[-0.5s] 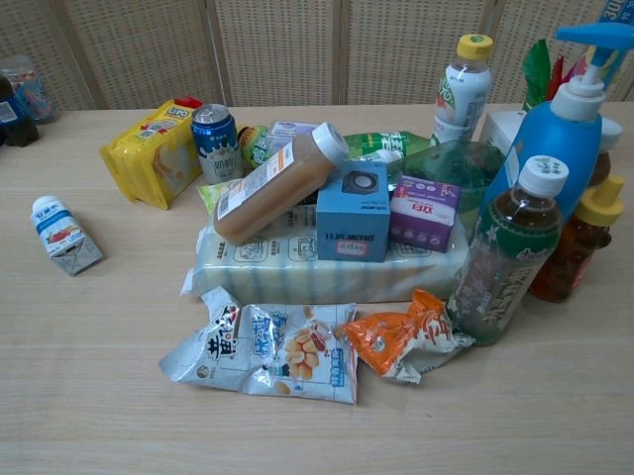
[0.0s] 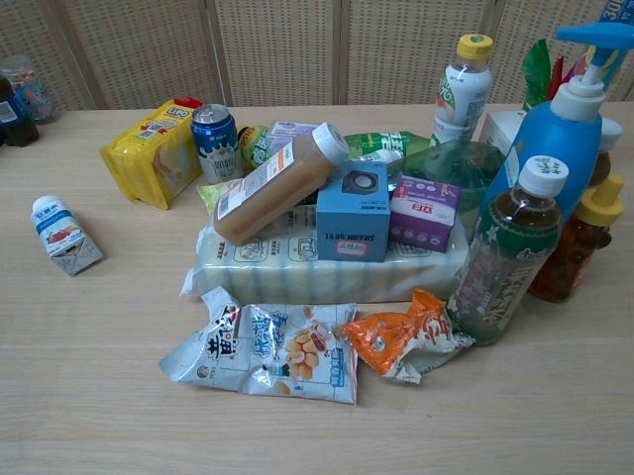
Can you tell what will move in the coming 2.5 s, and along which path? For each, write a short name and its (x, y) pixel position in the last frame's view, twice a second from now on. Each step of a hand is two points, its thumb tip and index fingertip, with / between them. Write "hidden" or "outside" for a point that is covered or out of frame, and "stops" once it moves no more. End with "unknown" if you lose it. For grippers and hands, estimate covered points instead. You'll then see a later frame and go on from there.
small white and blue drink carton: (66, 236) (66, 236) (67, 234) (67, 221) (47, 158) (3, 22)
left robot hand: outside outside (34, 255)/(78, 188) (70, 244)/(96, 195) (63, 213)/(84, 149) outside

